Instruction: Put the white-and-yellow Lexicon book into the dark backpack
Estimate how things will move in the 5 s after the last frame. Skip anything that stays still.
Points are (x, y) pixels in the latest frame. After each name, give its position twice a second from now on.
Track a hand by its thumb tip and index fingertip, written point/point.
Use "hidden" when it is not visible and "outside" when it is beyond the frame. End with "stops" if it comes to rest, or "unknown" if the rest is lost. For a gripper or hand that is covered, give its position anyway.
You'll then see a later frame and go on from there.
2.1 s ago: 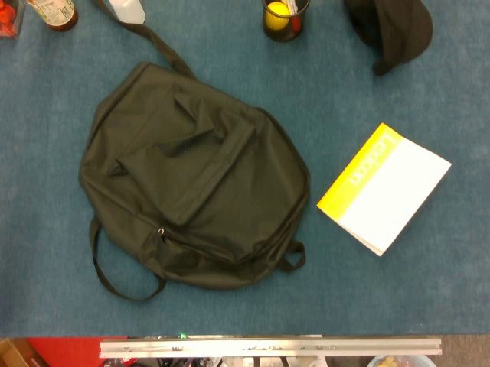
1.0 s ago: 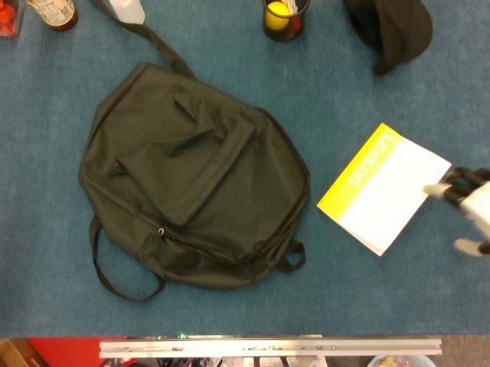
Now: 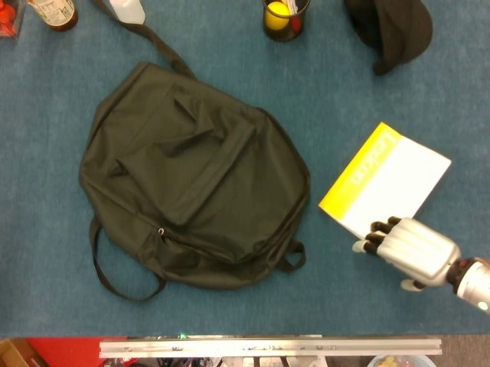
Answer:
white-and-yellow Lexicon book: (385, 187) (392, 174) (392, 174) (391, 175) (383, 184) (373, 201) (373, 201) (373, 201) (376, 199) (390, 182) (408, 160)
right robot hand: (403, 284)/(354, 248) (443, 235)/(405, 190) (475, 176)/(451, 122) (452, 165)/(428, 111) (412, 178)/(384, 125) (385, 195)/(349, 144) (375, 221)/(327, 174) (369, 281)/(309, 247) (372, 282)/(312, 250) (401, 273)/(342, 238) (445, 237)/(396, 190)

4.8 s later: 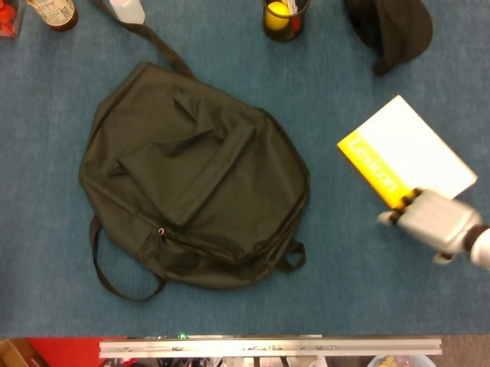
white-and-yellow Lexicon book: (407, 160) (409, 160) (409, 160) (406, 162) (392, 171) (386, 178) (384, 179) (384, 179) (382, 179) stops
right robot hand: (435, 260)/(379, 219) (460, 202)/(421, 146) (448, 173)/(416, 117) (428, 162)/(398, 106) (392, 174)/(354, 120) (378, 177)/(335, 125) (409, 208)/(362, 154) (433, 225)/(384, 174) (430, 222)/(384, 175) (428, 215)/(383, 169) (428, 213)/(385, 168)

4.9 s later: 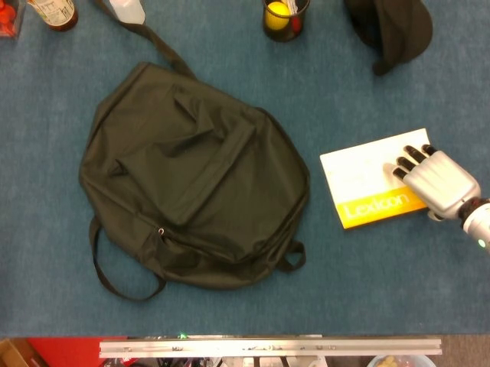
white-and-yellow Lexicon book: (382, 178) (376, 166) (369, 153) (366, 140) (369, 130) (384, 109) (395, 99) (398, 98) (401, 99) (404, 101) (408, 102)
left robot hand: outside outside outside outside outside (60, 236)/(86, 201) (114, 254)/(151, 224) (166, 268)/(210, 238) (187, 268)/(234, 235) (202, 267)/(250, 230) (212, 262)/(257, 220)
right robot hand: (430, 215)/(385, 168) (422, 203)/(386, 167) (414, 191)/(384, 163) (410, 167)/(388, 144) (410, 145)/(394, 121) (427, 112)/(417, 91) (441, 99)/(433, 79) (446, 98)/(439, 78) (448, 100)/(442, 79) (451, 103)/(445, 81) (456, 103)/(450, 82)

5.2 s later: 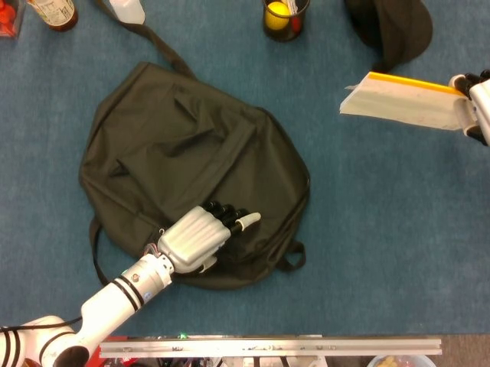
white-and-yellow Lexicon book: (410, 102) (409, 100) (401, 107) (380, 144) (358, 193) (338, 229) (307, 209) (279, 189) (253, 180) (239, 183) (230, 182)
left robot hand: (214, 259)/(259, 216) (225, 247)/(252, 213) (233, 226)/(241, 197) (231, 199)/(230, 163) (225, 182)/(221, 145) (218, 171)/(212, 132) (215, 180)/(212, 143) (217, 188)/(215, 153) (222, 196)/(227, 168) (230, 200)/(235, 174) (242, 210)/(248, 186)
right robot hand: (457, 102)/(451, 82) (458, 101)/(452, 81) (450, 108)/(444, 88) (426, 143)/(418, 121) (403, 188)/(395, 164) (382, 219)/(375, 195) (350, 201)/(347, 180) (321, 183)/(320, 165) (293, 173)/(296, 156) (277, 177)/(281, 160) (272, 181)/(276, 162)

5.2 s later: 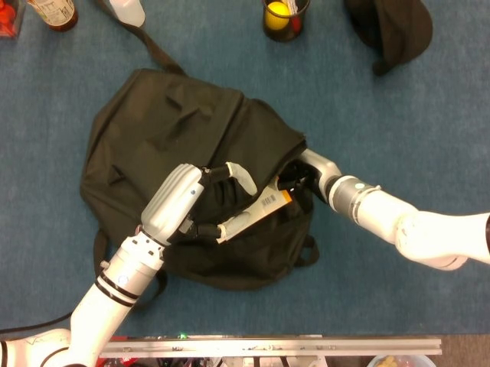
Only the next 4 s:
left robot hand: (248, 215)/(254, 192) (245, 211)/(252, 187) (246, 215)/(255, 189) (247, 225)/(260, 196) (237, 230)/(256, 192) (187, 205)/(206, 159) (98, 174)/(109, 126) (20, 175)/(20, 128) outside
right robot hand: (269, 183)/(273, 164) (259, 195)/(266, 167) (281, 203)/(275, 163) (327, 199)/(305, 153) (390, 181)/(365, 135) (432, 169)/(407, 122) outside outside outside

